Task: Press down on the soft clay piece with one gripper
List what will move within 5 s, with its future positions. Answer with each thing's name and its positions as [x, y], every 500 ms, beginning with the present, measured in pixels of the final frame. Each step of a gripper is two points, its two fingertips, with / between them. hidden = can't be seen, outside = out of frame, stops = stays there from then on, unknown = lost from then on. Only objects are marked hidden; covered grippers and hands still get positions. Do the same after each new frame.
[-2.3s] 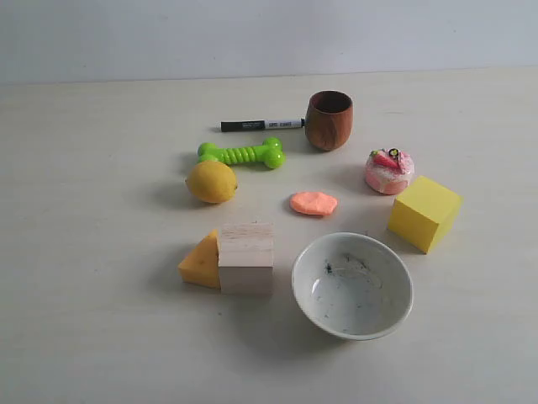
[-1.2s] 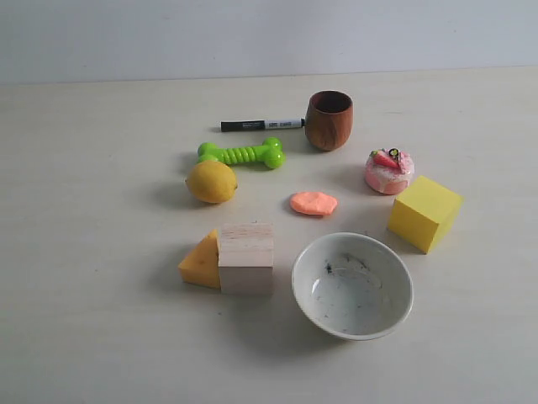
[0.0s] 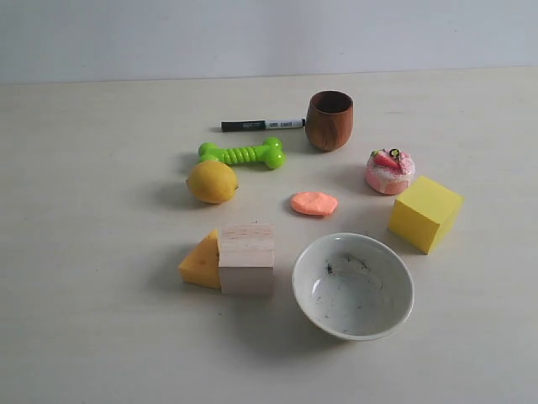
robot's right gripper: outside [373, 23]/[373, 23] [364, 26]/[364, 26] [342, 96]/[342, 96] [329, 146]/[329, 146] [330, 172]/[330, 172] [317, 191]/[318, 191] [314, 193]/[314, 193] [318, 209]/[318, 208] [315, 207]/[316, 207] [315, 215]/[316, 215]

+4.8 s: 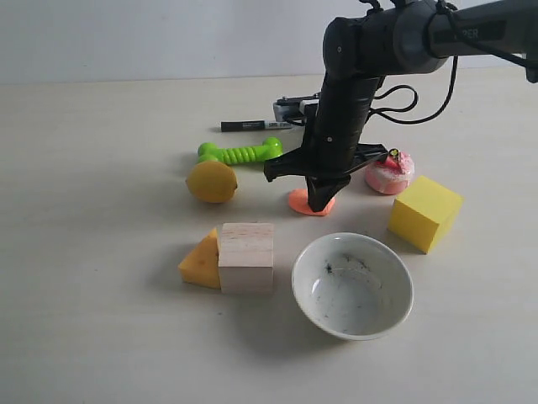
salmon-pink clay piece: [311, 202] [311, 202] [310, 202] [309, 202] [309, 202] [309, 202] [309, 202] [308, 200] [305, 182] [307, 190] [309, 194]
robot's right gripper: [316, 211]/[316, 211] [315, 217]/[316, 217] [314, 216]/[315, 216] [316, 220]/[316, 219] [312, 219]/[319, 217] [309, 218]/[321, 214] [303, 212]/[321, 206] [301, 210]/[320, 204] [297, 190]/[314, 184] [300, 201]/[317, 195] [303, 204]/[319, 199]

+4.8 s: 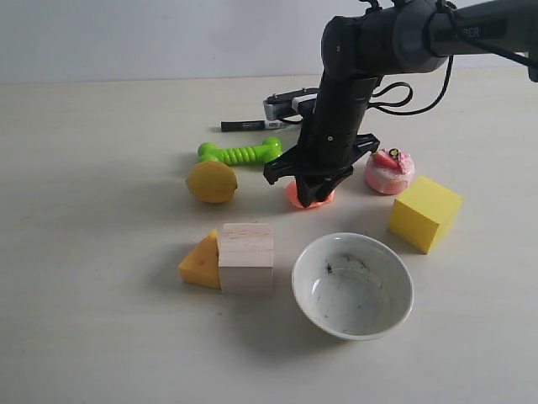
robot's right gripper: [301, 203]/[319, 198] [304, 204]/[318, 199] [308, 202]/[314, 201] [309, 200]/[312, 199] [308, 112]/[308, 112] outside outside outside outside outside outside

